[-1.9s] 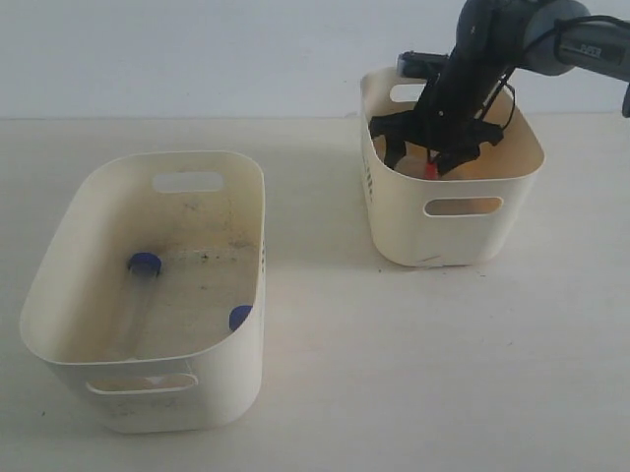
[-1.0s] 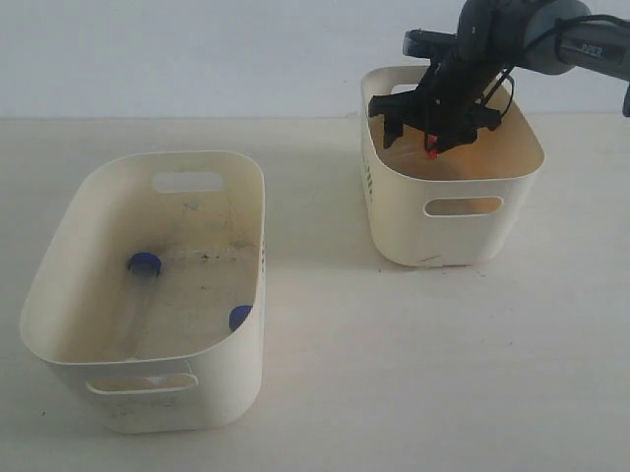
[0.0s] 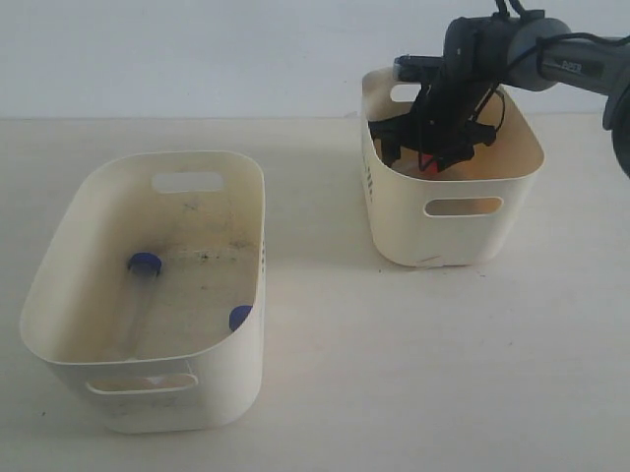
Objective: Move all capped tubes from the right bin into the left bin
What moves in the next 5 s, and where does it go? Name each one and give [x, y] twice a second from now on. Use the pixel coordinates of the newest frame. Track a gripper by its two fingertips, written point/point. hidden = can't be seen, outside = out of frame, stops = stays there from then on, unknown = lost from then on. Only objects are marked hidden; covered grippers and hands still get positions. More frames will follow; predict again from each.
clear tube with orange cap: [415, 170] [417, 172] [417, 172] [416, 171] [416, 171] [430, 114] [458, 67] [326, 62] [183, 195] [194, 226] [205, 258]
robot's right gripper: [372, 173]/[420, 174] [381, 160]/[434, 166] [370, 159]/[422, 176] [367, 173]/[416, 193] [382, 178]/[404, 186] [394, 108]/[419, 115] [420, 60]/[449, 66] [272, 58]/[308, 62] [132, 180]/[173, 180] [82, 190]/[202, 191] [156, 205]/[164, 205]

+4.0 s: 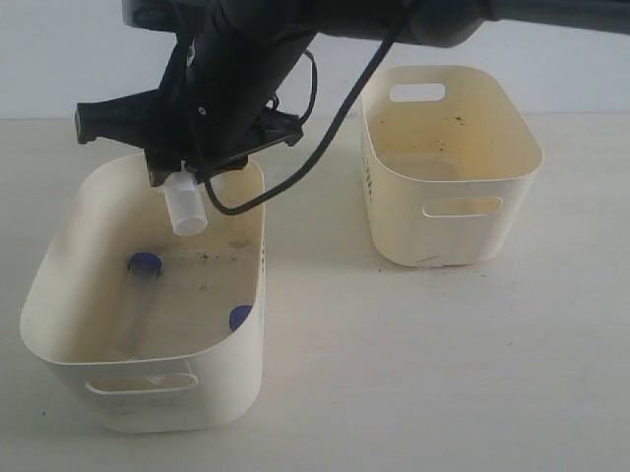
clear tube with orange cap: [183, 195] [194, 226] [205, 258] [216, 290] stops
robot's right gripper: [132, 180]/[173, 180] [82, 190]/[202, 191] [156, 205]/[164, 205] [182, 102]/[184, 102] [299, 162]/[301, 162] [392, 216]/[394, 216] [400, 239]/[401, 239] [511, 172]/[512, 173] outside outside outside

